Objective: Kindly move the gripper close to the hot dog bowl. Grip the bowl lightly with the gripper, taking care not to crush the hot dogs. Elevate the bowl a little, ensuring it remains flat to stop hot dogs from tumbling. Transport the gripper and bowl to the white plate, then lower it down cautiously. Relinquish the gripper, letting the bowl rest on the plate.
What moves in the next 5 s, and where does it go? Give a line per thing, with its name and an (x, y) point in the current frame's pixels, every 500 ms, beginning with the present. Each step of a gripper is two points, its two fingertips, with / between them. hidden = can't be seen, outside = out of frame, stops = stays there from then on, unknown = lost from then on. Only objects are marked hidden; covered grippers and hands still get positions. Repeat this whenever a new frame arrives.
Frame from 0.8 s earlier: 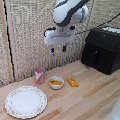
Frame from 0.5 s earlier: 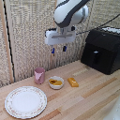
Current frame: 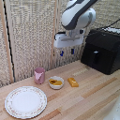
small white bowl of hot dogs: (56, 83) (56, 83) (56, 83) (56, 83) (56, 83) (57, 83) (55, 81) (53, 78) (56, 69) (54, 61) (45, 68)
gripper: (73, 53)/(63, 55) (73, 60)/(63, 62) (71, 69)/(61, 71) (70, 76)/(61, 78) (68, 80)/(58, 82) (67, 81)/(58, 83) (63, 81)/(60, 81) (61, 78)/(60, 78) (63, 68)/(63, 68) (61, 60)/(60, 60) (51, 60)/(51, 60)

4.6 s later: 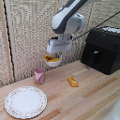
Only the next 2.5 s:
small white bowl of hot dogs: (53, 60) (43, 70) (33, 80) (23, 89) (26, 98) (27, 99)
gripper: (59, 59)/(59, 59) (49, 61)/(49, 61) (37, 72)/(36, 72) (30, 85)/(29, 85) (32, 95)/(31, 95) (32, 96)/(32, 97)

